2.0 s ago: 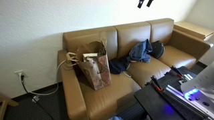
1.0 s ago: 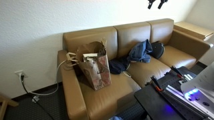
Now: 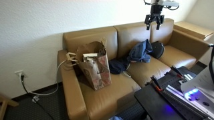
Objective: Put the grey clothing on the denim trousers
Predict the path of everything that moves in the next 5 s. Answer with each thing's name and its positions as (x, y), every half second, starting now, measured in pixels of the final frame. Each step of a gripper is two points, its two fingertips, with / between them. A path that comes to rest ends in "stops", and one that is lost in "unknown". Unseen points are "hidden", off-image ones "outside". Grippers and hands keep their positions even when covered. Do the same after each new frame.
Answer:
gripper: (157, 30)/(148, 30) (154, 40)/(146, 41) (152, 31)/(144, 34) (153, 31)/(145, 34) (153, 31)/(145, 34) (154, 31)/(146, 34) (153, 34)/(144, 37) (152, 34)/(143, 38) (152, 34)/(143, 38) (152, 34)/(143, 38) (145, 42)/(137, 46)

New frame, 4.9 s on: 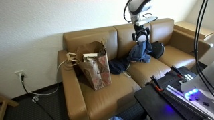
dark grey clothing: (118, 66) (118, 66) (118, 66) (118, 66) (118, 66) (118, 66) (118, 66) (118, 66) (118, 63) (119, 59) (120, 56)
gripper: (147, 41)/(139, 44) (140, 46)/(131, 49) (136, 50)/(127, 52) (126, 61)/(118, 61) (127, 61)/(119, 61) (121, 65)/(114, 65) (120, 68)/(113, 67) (119, 70)/(114, 69) (117, 69)/(115, 68) (116, 62)/(116, 62) (121, 48)/(120, 47)

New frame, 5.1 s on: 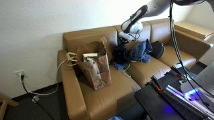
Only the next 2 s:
dark grey clothing: (120, 55) (129, 41) (137, 38) (139, 42) (139, 46)
gripper: (121, 46)/(121, 45) (133, 30)/(132, 29) (143, 24)/(143, 23) (142, 46)/(141, 45) (138, 48)/(136, 45)

